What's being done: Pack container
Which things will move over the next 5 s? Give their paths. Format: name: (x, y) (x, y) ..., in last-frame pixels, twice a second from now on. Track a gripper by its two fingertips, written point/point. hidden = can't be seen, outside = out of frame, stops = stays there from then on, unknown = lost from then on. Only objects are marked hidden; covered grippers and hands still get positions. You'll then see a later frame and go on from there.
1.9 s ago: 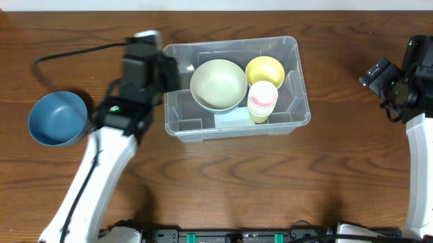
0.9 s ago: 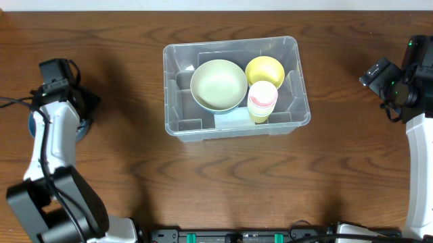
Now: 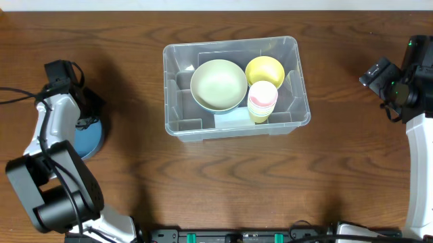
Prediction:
dark blue bowl: (72, 134) (76, 106) (164, 57) (196, 70) (211, 77) (215, 81) (219, 84) stops
robot's left gripper: (94, 111)/(95, 111) (91, 77)/(91, 77) (192, 69)/(193, 70) (227, 86)/(228, 86) (221, 80)/(241, 90) (207, 66)/(235, 76) (121, 89)/(164, 88) (80, 152)/(127, 150) (82, 175)/(130, 176) (78, 184)/(126, 184) (91, 158)/(134, 158)

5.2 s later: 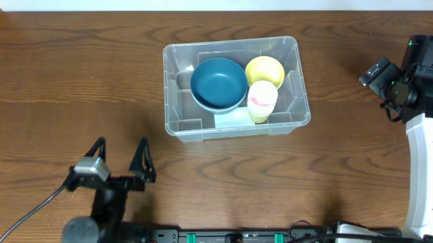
robot's left gripper: (105, 136)/(144, 137) (117, 128)/(153, 130) (128, 135)/(161, 135) stops
robot's right gripper: (372, 74)/(403, 100) (372, 74)/(403, 101) (372, 74)/(403, 101) (372, 74)/(403, 101) (372, 74)/(403, 101) (370, 73)/(402, 99) (348, 106)/(384, 126) (320, 156)/(351, 170) (317, 138)/(355, 135) (309, 136)/(348, 129) (310, 138)/(348, 132)

